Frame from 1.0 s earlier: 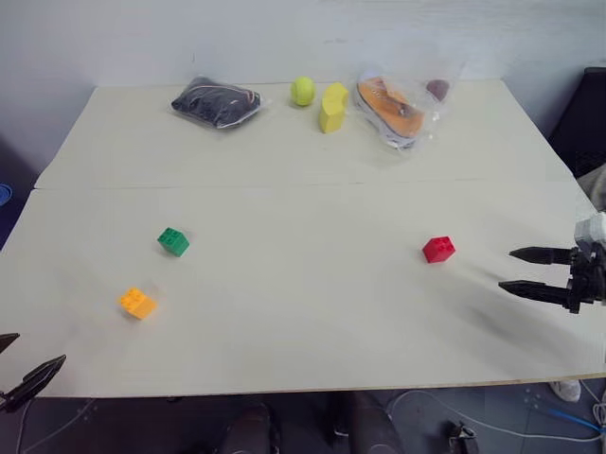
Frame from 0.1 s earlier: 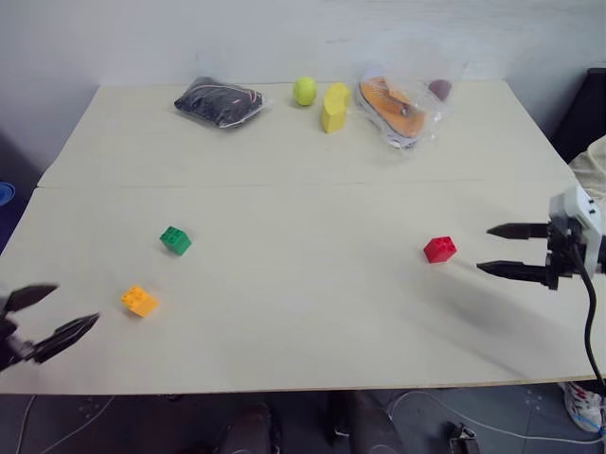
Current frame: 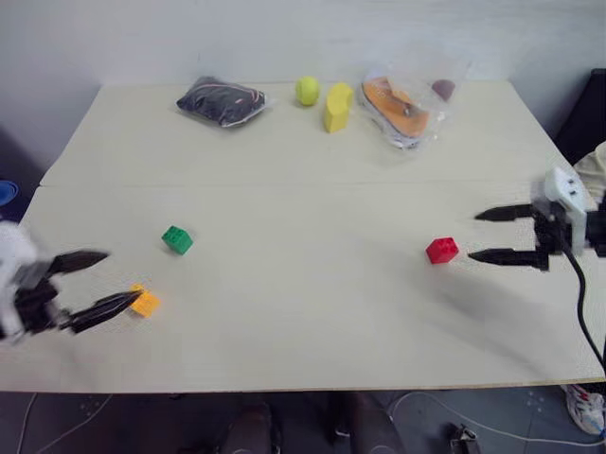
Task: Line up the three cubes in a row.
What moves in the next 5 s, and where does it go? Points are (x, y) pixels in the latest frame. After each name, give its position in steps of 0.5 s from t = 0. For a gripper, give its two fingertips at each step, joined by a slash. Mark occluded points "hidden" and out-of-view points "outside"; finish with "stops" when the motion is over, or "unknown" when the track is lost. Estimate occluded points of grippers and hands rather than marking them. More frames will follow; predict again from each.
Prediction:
red cube: (438, 250) (438, 250) (437, 250) (409, 260) (386, 275) (363, 291) stops
green cube: (174, 241) (174, 241) (174, 241) (175, 240) (177, 238) (178, 236) (185, 234) (183, 235) (192, 234) (209, 231) (282, 287)
left gripper: (143, 291)/(110, 253) (237, 304)/(233, 245) (241, 308)/(240, 249) (237, 307)/(233, 251) (233, 305)/(224, 253) (228, 304)/(216, 255) (153, 287)/(121, 258) (177, 253)/(147, 233) (204, 243)/(180, 225) (224, 241)/(208, 222) (293, 302)/(287, 276)
right gripper: (467, 255)/(473, 218) (442, 259)/(437, 220) (438, 260)/(435, 238) (409, 271)/(407, 244) (384, 290)/(382, 256) (360, 309)/(358, 269) (381, 268)/(379, 229) (377, 279)/(374, 236) (375, 292)/(370, 245) (376, 305)/(370, 255) (392, 331)/(388, 279)

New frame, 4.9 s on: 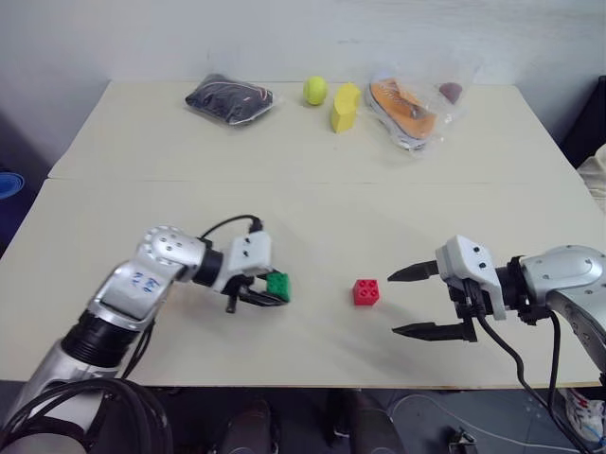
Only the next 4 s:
green cube: (277, 287) (302, 290) stops
orange cube: hidden (151, 290) (146, 294) (145, 294) (145, 294) (142, 293) (181, 283) (219, 289) (226, 291)
left gripper: (288, 302)/(283, 275) (312, 304)/(305, 280) (274, 302)/(267, 265) (155, 318)/(125, 290) (150, 308)/(119, 282) (164, 298)/(144, 277) (201, 295)/(195, 274) (233, 303)/(236, 284) (234, 318)/(241, 281)
right gripper: (391, 330)/(387, 279) (396, 333)/(393, 281) (384, 320)/(380, 269) (385, 300)/(378, 252) (382, 301)/(373, 252) (378, 304)/(370, 253) (384, 313)/(377, 262) (391, 320)/(389, 270) (393, 320)/(393, 271)

